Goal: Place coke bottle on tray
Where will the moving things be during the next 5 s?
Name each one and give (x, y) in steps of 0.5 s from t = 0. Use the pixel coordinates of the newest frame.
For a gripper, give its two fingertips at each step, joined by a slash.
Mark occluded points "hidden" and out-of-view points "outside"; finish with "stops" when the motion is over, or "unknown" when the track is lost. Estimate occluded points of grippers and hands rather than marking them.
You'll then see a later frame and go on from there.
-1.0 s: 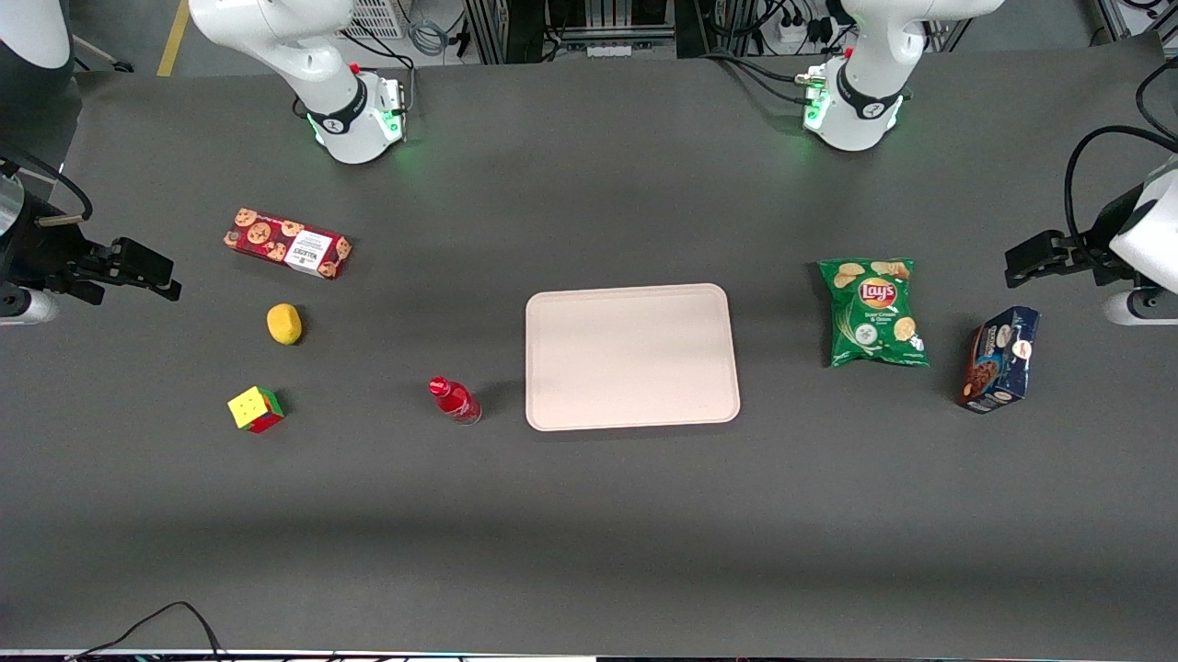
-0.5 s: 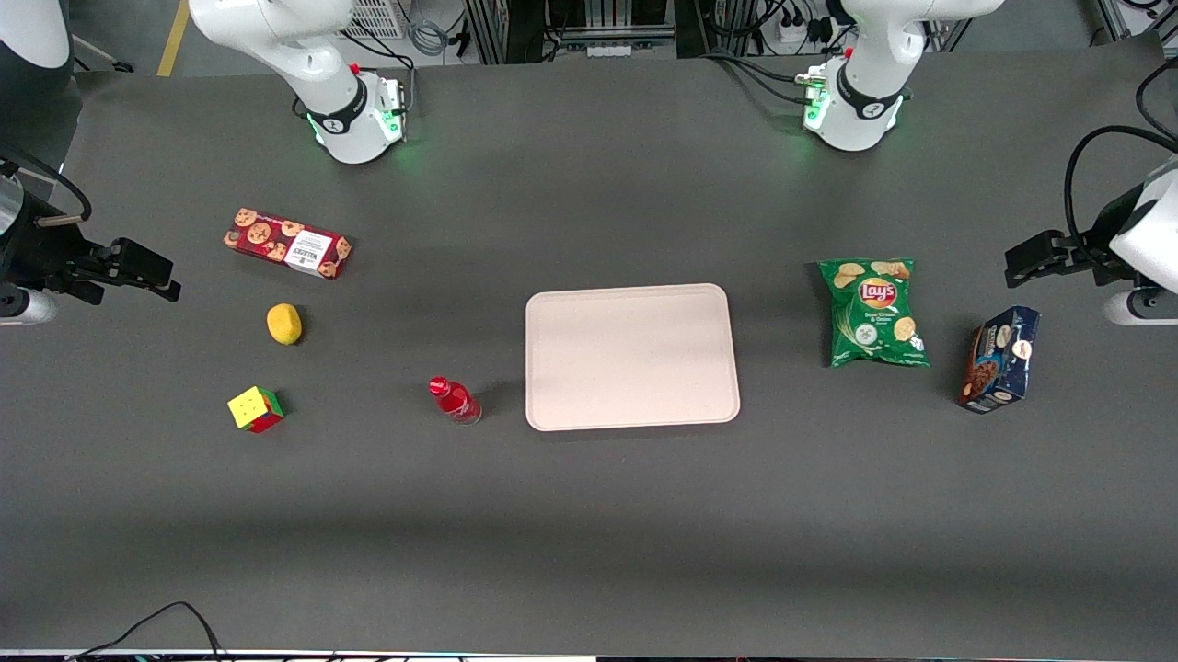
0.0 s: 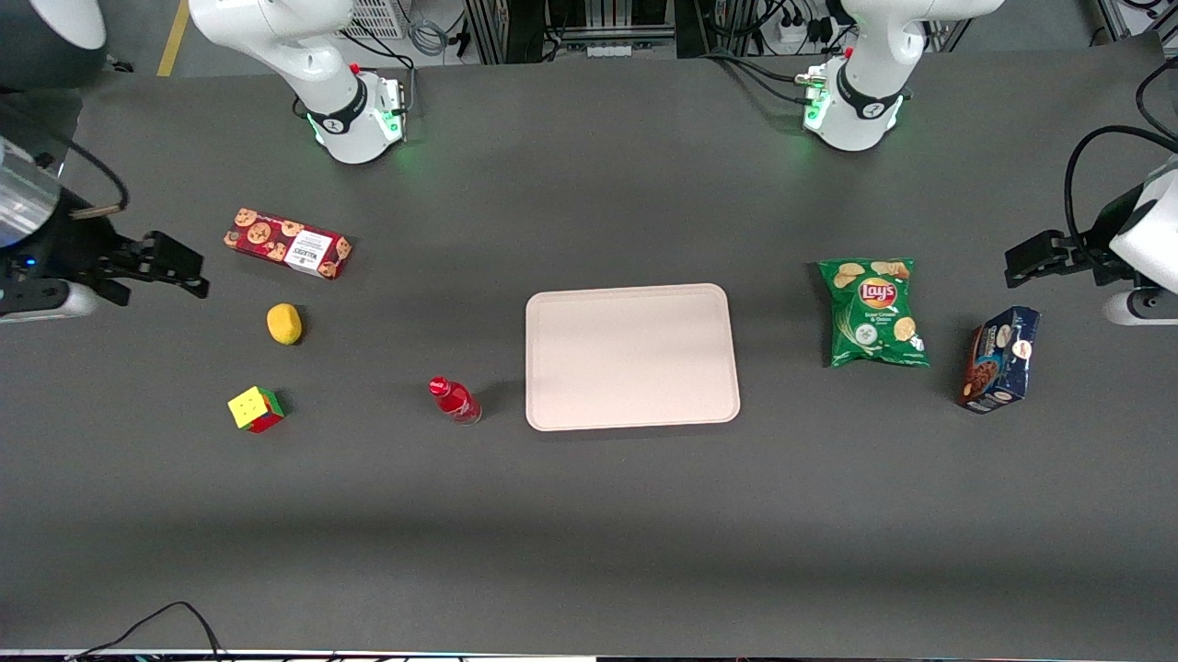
red coke bottle: (455, 401) (455, 401) (455, 401) (455, 401) (455, 401) (455, 401) (445, 381) (433, 354) (453, 344) (500, 347) (548, 351)
gripper: (135, 300)/(207, 292) (280, 335)/(347, 330) (381, 369)/(443, 362) (409, 392)/(465, 385) (418, 394)/(472, 387) (430, 393)/(463, 389) (435, 394)/(455, 392) (397, 359)/(420, 356) (419, 280)/(445, 277) (541, 286)/(564, 284) (554, 335)/(575, 335)

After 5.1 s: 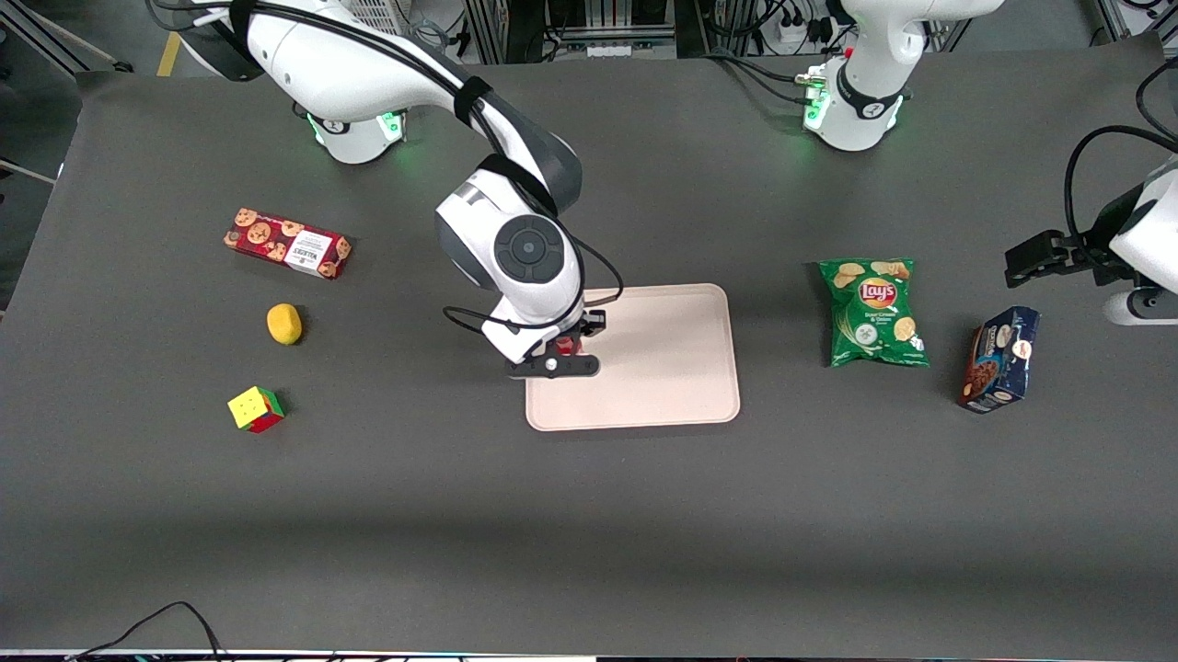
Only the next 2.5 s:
gripper: (555, 337)/(575, 336) (549, 342)/(569, 342) (535, 346)/(580, 346) (393, 334)/(459, 338) (193, 277)/(259, 275) (115, 277)/(180, 272)

